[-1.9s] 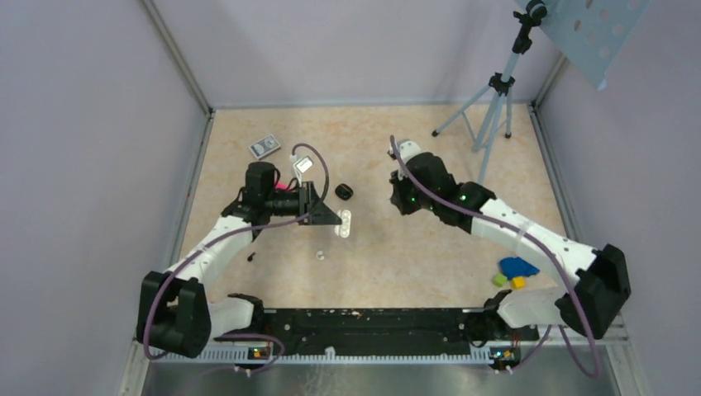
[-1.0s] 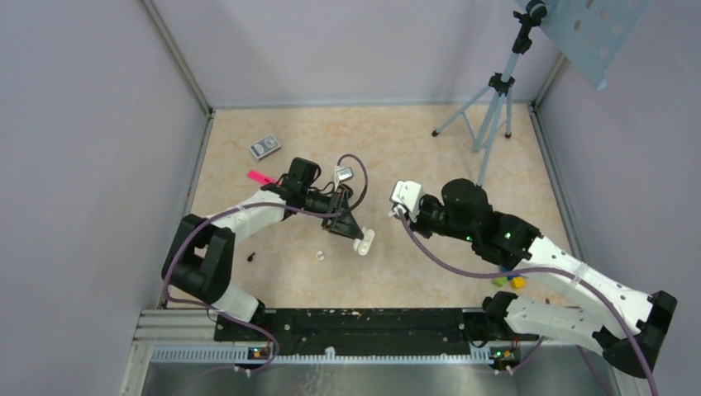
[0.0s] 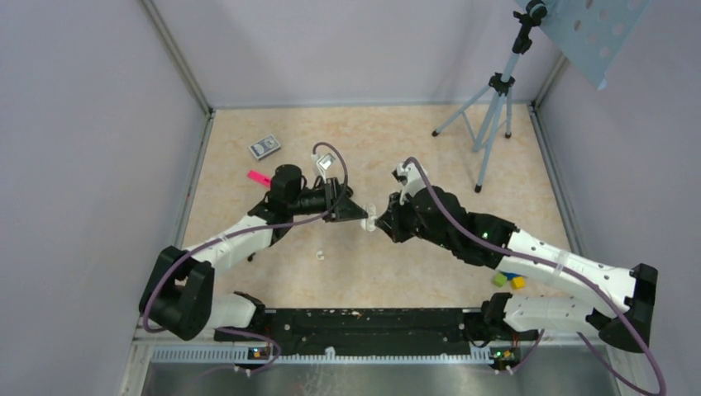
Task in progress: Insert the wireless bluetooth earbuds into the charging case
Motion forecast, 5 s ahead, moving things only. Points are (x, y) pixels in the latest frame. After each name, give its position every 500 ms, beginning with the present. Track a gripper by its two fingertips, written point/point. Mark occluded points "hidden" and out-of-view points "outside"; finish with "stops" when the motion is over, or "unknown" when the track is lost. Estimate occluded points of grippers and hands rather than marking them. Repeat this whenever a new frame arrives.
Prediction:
white charging case: (369, 219) (369, 213) (368, 213) (368, 213) (363, 212) (344, 211) (326, 210) (308, 197) (294, 183) stops
robot's left gripper: (365, 215)/(368, 214) (365, 212)/(367, 211) (364, 212)/(367, 212) (364, 213)/(366, 212) (363, 212)/(366, 211) (362, 214)/(364, 213) (331, 211)/(335, 210) (293, 190)/(296, 187) (287, 183)/(291, 179) stops
robot's right gripper: (377, 220)/(378, 220) (378, 225)/(378, 225) (374, 223)/(374, 223) (374, 221)/(374, 221) (367, 219)/(374, 220) (381, 213)/(391, 214) (412, 202)/(422, 203) (334, 255)/(345, 250) (312, 255)/(324, 248) (318, 257)/(325, 252) (343, 254)/(344, 253)

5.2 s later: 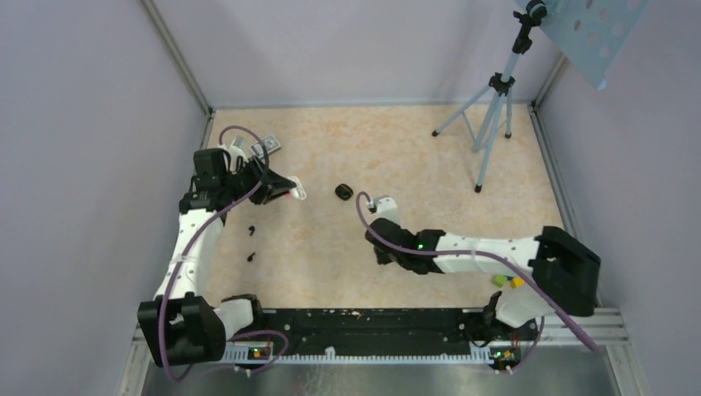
white charging case: (297, 187) (300, 191) (302, 193) (304, 195) (305, 197) (305, 198) (306, 198) (308, 199) (337, 221) (359, 231) (370, 239)
robot's left gripper: (291, 188)/(294, 184) (296, 190)/(298, 187) (297, 192)/(300, 189) (298, 195)/(301, 191) (300, 196)/(302, 193) (300, 197)/(302, 194) (300, 197)/(303, 194) (303, 198)/(305, 195) (316, 202)/(319, 200) (352, 226)/(355, 226) (372, 237)/(373, 237)
robot's right gripper: (377, 248)/(378, 248) (404, 253)/(412, 250) (392, 243)/(400, 240) (397, 252)/(405, 250) (398, 255)/(405, 252) (397, 254)/(405, 252) (398, 254)/(406, 252) (409, 253)/(412, 252) (410, 246)/(410, 246) (408, 233)/(408, 233) (398, 244)/(398, 243)

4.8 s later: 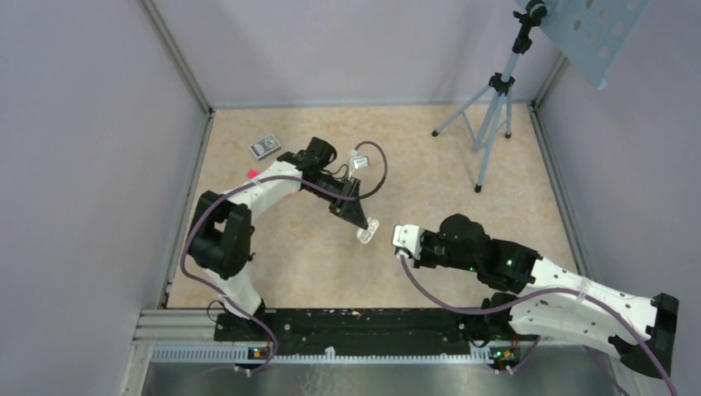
white charging case: (368, 231) (373, 247) (374, 249) (373, 249) (373, 249) (373, 249) (373, 249) (373, 249) (373, 249) (387, 237) (411, 207)
robot's left gripper: (366, 226)/(368, 227) (373, 241)/(375, 241) (375, 244)/(377, 244) (375, 244)/(377, 244) (375, 244)/(377, 244) (375, 244)/(377, 245) (375, 245)/(377, 245) (375, 245)/(377, 245) (375, 245)/(377, 245) (385, 234)/(386, 234) (412, 194)/(415, 193)
robot's right gripper: (400, 245)/(400, 245) (397, 240)/(397, 239) (389, 246)/(389, 246) (383, 245)/(382, 245) (383, 245)/(383, 244) (384, 247)/(384, 247) (383, 249)/(383, 248) (385, 253)/(381, 244) (383, 247)/(381, 236) (408, 211)/(426, 198) (439, 210)/(459, 209)

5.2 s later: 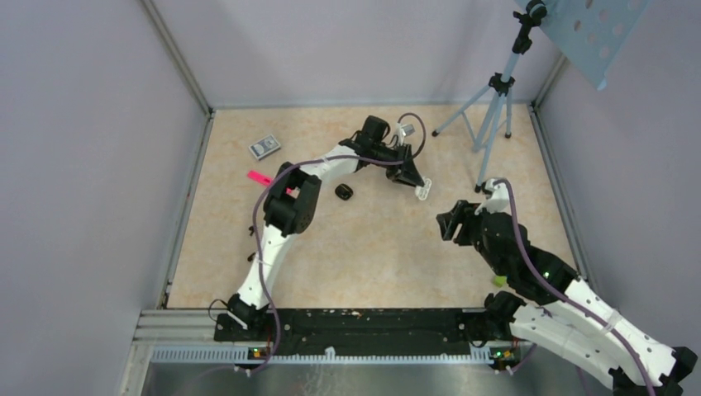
black charging case: (344, 191) (344, 191) (344, 191) (344, 191) (344, 191) hidden hidden hidden hidden (384, 258) (384, 258)
robot's left gripper: (421, 185)/(423, 184) (422, 181)/(425, 180) (407, 169)/(426, 170) (306, 164)/(335, 162) (265, 229)/(291, 214) (267, 221)/(293, 207) (273, 220)/(298, 206) (282, 225)/(305, 210) (295, 234)/(317, 222) (300, 239)/(321, 228) (318, 249)/(342, 244)
robot's right gripper: (439, 215)/(458, 215) (447, 218)/(468, 219) (446, 221)/(471, 223) (416, 225)/(447, 224) (356, 211)/(383, 199) (338, 207)/(361, 193) (335, 196)/(351, 187) (355, 206)/(366, 199) (385, 255)/(398, 251) (374, 250)/(392, 248) (384, 232)/(409, 231)

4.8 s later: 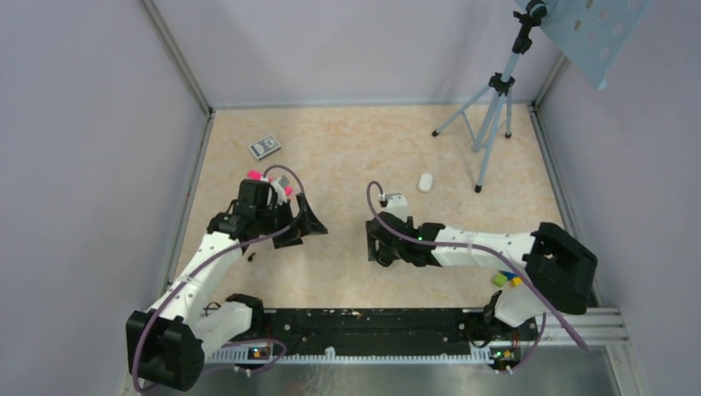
robot's left gripper: (304, 241)/(326, 231) (360, 247)/(388, 253) (375, 245)/(400, 259) (378, 251)/(398, 269) (377, 248)/(393, 265) (379, 246)/(391, 261) (376, 246)/(390, 262) (372, 247)/(388, 265) (374, 253)/(387, 267) (375, 246)/(388, 259) (385, 235)/(397, 250)
robot's right gripper: (370, 249)/(394, 246) (435, 218)/(461, 223) (436, 229)/(462, 233) (433, 230)/(460, 234) (442, 224)/(470, 229) (444, 224)/(472, 229) (456, 211)/(482, 223) (452, 209)/(477, 221) (448, 210)/(472, 221) (431, 220)/(449, 234) (414, 216)/(424, 228)

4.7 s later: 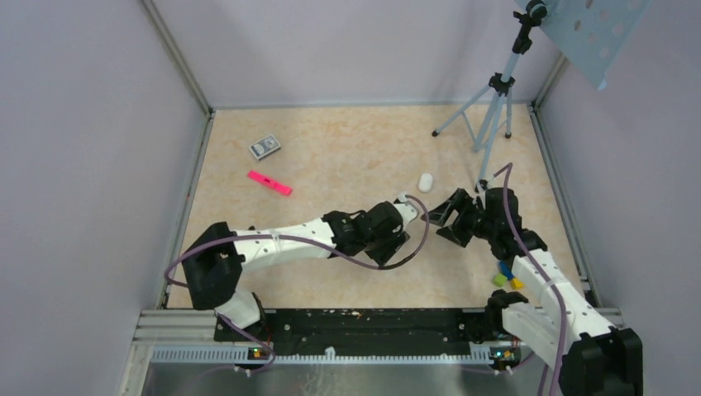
black charging case: hidden hidden hidden hidden (402, 226) (405, 210) (407, 198) stops
robot's left gripper: (376, 241)/(389, 255) (394, 233)/(406, 249) (397, 233)/(409, 250) (393, 229)/(409, 254) (364, 201)/(385, 215) (377, 208)/(387, 206) (389, 208)/(391, 204) (400, 205)/(400, 200) stops
robot's right gripper: (423, 216)/(437, 230) (410, 219)/(418, 229) (399, 233)/(404, 239) (399, 233)/(400, 234) (403, 222)/(404, 224) (407, 207)/(408, 208) (410, 194)/(410, 195) (409, 194)/(409, 195) (409, 194)/(408, 195) (410, 194)/(409, 197) (414, 197)/(413, 201)

